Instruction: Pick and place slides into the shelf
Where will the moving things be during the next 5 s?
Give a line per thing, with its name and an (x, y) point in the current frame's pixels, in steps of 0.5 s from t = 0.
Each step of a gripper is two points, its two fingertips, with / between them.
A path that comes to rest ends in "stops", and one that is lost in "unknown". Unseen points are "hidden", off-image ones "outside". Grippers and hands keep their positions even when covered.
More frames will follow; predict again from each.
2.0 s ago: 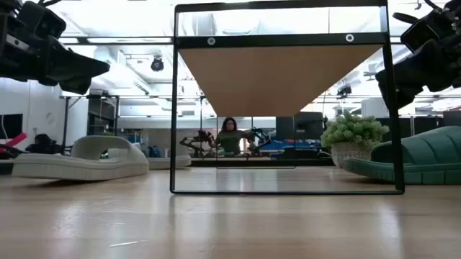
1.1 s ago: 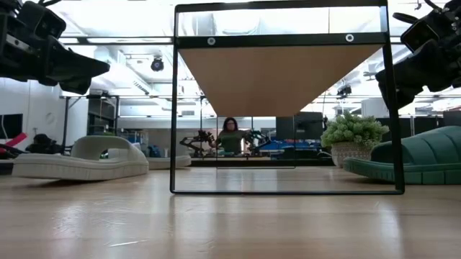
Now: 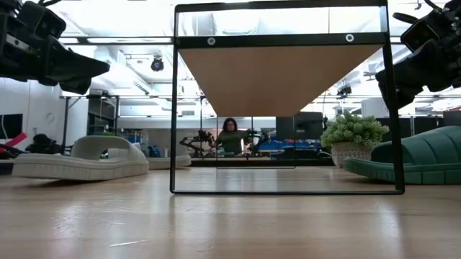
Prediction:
left gripper: (109, 68)/(84, 93) (109, 68)/(84, 93) (109, 68)/(84, 91) (110, 67)/(84, 89) (111, 56)/(84, 83) (108, 19)/(80, 72) (102, 15)/(72, 71) (98, 0)/(76, 24) outside outside outside
right gripper: (376, 76)/(392, 109) (376, 76)/(392, 109) (376, 76)/(392, 109) (375, 76)/(392, 109) (372, 72)/(391, 106) (368, 44)/(390, 91) (363, 14)/(394, 73) (368, 0)/(390, 20) outside outside outside

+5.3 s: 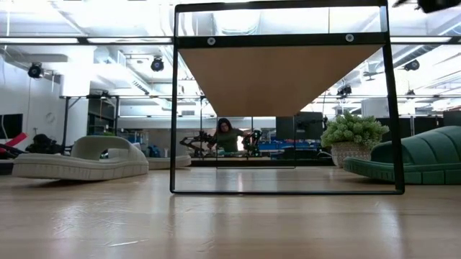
left gripper: outside (101, 0)/(85, 1) (107, 0)/(92, 4) (108, 0)/(95, 5) stops
right gripper: (425, 0)/(428, 11) (429, 21)/(443, 32) (426, 38)/(449, 60) (424, 84)/(447, 97) (418, 109)/(443, 118) (412, 126)/(440, 136) (406, 138)/(436, 147) (401, 140)/(432, 149) (396, 143)/(428, 151) (391, 141)/(424, 152) (387, 139)/(419, 152)

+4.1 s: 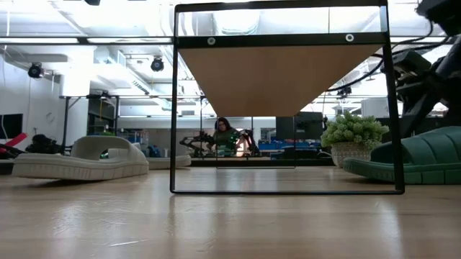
green slide sandal: (434, 158) (434, 158) (433, 158) (432, 158) (432, 158) (431, 157) (431, 156) (430, 154) (430, 151) (430, 148) (433, 138)
right gripper: (395, 143)/(427, 152) (390, 141)/(423, 152) (386, 138)/(418, 152) (382, 136)/(413, 152) (385, 136)/(412, 151) (389, 139)/(407, 148) (391, 139)/(402, 145) (390, 137)/(401, 143) (390, 135)/(400, 141) (390, 132)/(400, 138) (392, 122)/(402, 129)

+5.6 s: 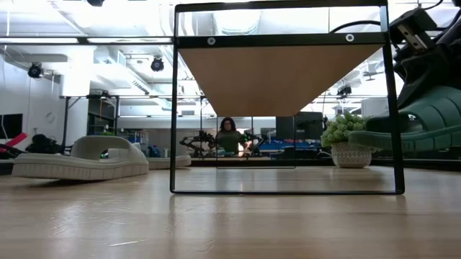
green slide sandal: (436, 124) (435, 107) (434, 91) (432, 76) (427, 63) (421, 49) (414, 34) (409, 30) (404, 33) (397, 36) (391, 36)
right gripper: (394, 110)/(403, 117) (395, 95)/(404, 101) (395, 79)/(404, 85) (394, 65)/(403, 70) (390, 51)/(399, 56) (384, 36)/(393, 41) (378, 20)/(388, 25) (374, 16)/(384, 21) (370, 19)/(380, 24) (365, 22)/(375, 27) (363, 22)/(373, 27)

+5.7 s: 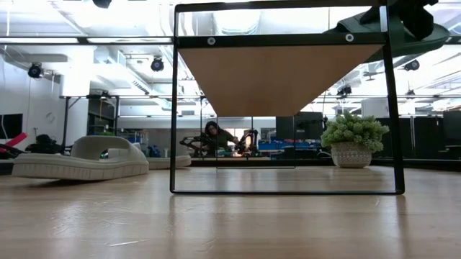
green slide sandal: (383, 37) (381, 34) (379, 27) (379, 15) (380, 4) hidden hidden hidden hidden hidden hidden
right gripper: (360, 22)/(370, 27) (360, 19)/(370, 25) (361, 12)/(371, 18) (364, 0)/(375, 4) (367, 0)/(377, 0) outside outside outside outside outside outside

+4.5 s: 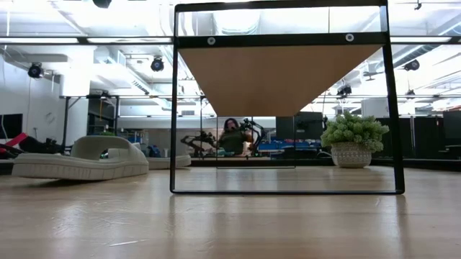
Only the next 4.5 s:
green slide sandal: hidden hidden hidden hidden (322, 4) (329, 10) (336, 19) (345, 33) (354, 47) (362, 61)
right gripper: outside outside outside outside outside outside (324, 6)/(332, 12) (332, 21)/(339, 27) (340, 36)/(347, 43) (348, 52)/(355, 58)

